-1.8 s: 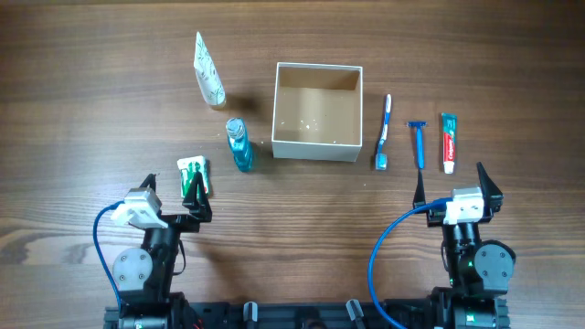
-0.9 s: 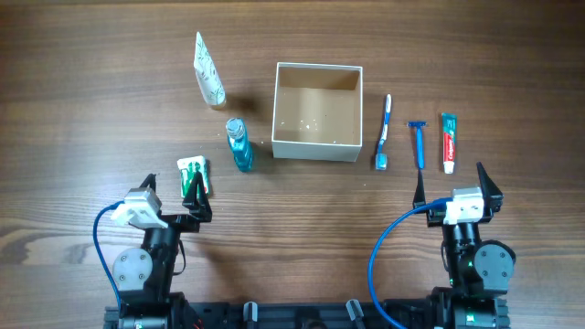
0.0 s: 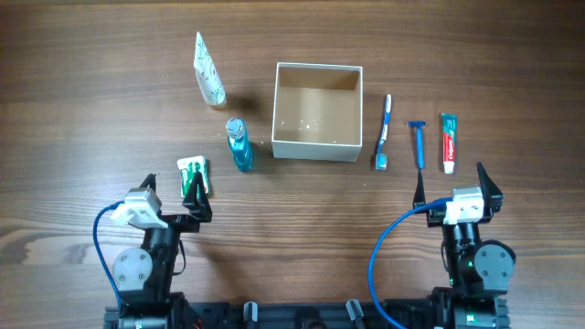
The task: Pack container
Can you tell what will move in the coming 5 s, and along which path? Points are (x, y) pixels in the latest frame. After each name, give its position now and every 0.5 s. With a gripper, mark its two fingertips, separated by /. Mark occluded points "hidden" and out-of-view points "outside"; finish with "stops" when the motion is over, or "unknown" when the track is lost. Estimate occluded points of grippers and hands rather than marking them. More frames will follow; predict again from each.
robot's left gripper: (154, 175)/(197, 173) (154, 175)/(197, 173) (153, 174)/(197, 172) (140, 161)/(191, 165) (134, 78)/(189, 84) (151, 33)/(204, 39) (176, 47)/(225, 49) (178, 43)/(226, 45) (167, 53)/(215, 54) (172, 62)/(218, 62) (173, 54)/(219, 54)

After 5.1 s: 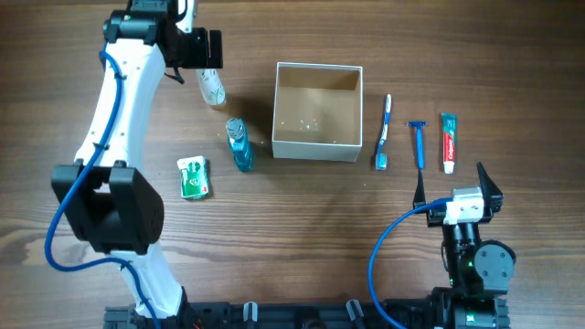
white patterned tube: (209, 75) (207, 75) (205, 76) (205, 56) (220, 11) (273, 32) (288, 63) (292, 71) stops
robot's left gripper: (175, 56)/(220, 56) (187, 59)/(215, 60) (201, 60)/(201, 60) (200, 44)/(201, 44) outside (278, 12)/(279, 12) (285, 45)/(286, 46) (293, 58)/(293, 58) (293, 60)/(294, 60) (284, 54)/(297, 58) (284, 36)/(306, 42)

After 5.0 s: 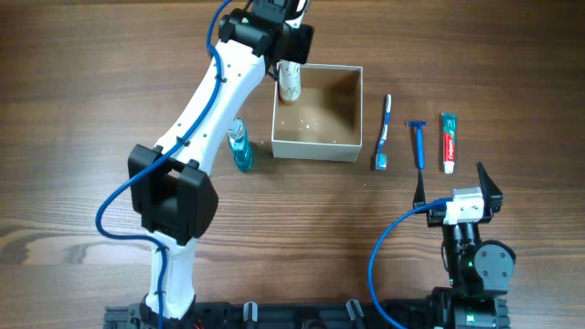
blue mouthwash bottle: (239, 145) (239, 145) (239, 145) (239, 145) (239, 145) (239, 145) (239, 145) (235, 103) (230, 51) (273, 71) (279, 90)
robot's left gripper: (284, 36)/(306, 42) (233, 27)/(262, 33) (211, 86)/(240, 90) (213, 116)/(243, 112) (216, 135)/(244, 132) (222, 134)/(248, 133) (232, 138)/(245, 137) (234, 132)/(245, 132) (221, 43)/(235, 42) (263, 68)/(277, 69) (274, 81)/(287, 82)

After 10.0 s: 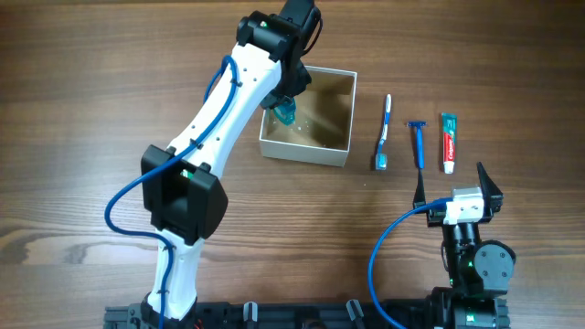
robot's left gripper: (275, 98)/(287, 92) (276, 102)/(288, 96) (271, 104)/(291, 92) (267, 97)/(289, 86) (262, 45)/(292, 36) (190, 88)/(226, 86) (172, 132)/(203, 126) (198, 178)/(226, 171) (180, 173)/(209, 167) (179, 181)/(208, 176) (182, 181)/(209, 176)

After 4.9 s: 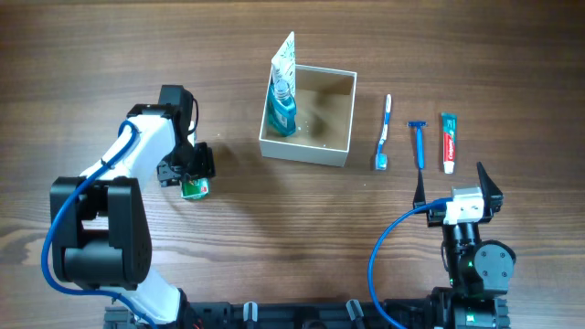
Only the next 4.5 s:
green and white soap pack: (193, 177) (193, 177) (194, 178) (196, 172) (192, 126) (199, 63) (252, 37) (305, 58) (321, 84) (332, 104)
robot's left gripper: (181, 183)/(209, 177) (183, 182)/(209, 177) (187, 184)/(207, 180) (191, 172)/(203, 170) (184, 116)/(197, 113) (178, 59)/(192, 56) (268, 38)/(283, 40) (301, 58)/(316, 60) (317, 75)/(333, 79) (318, 77)/(335, 81)

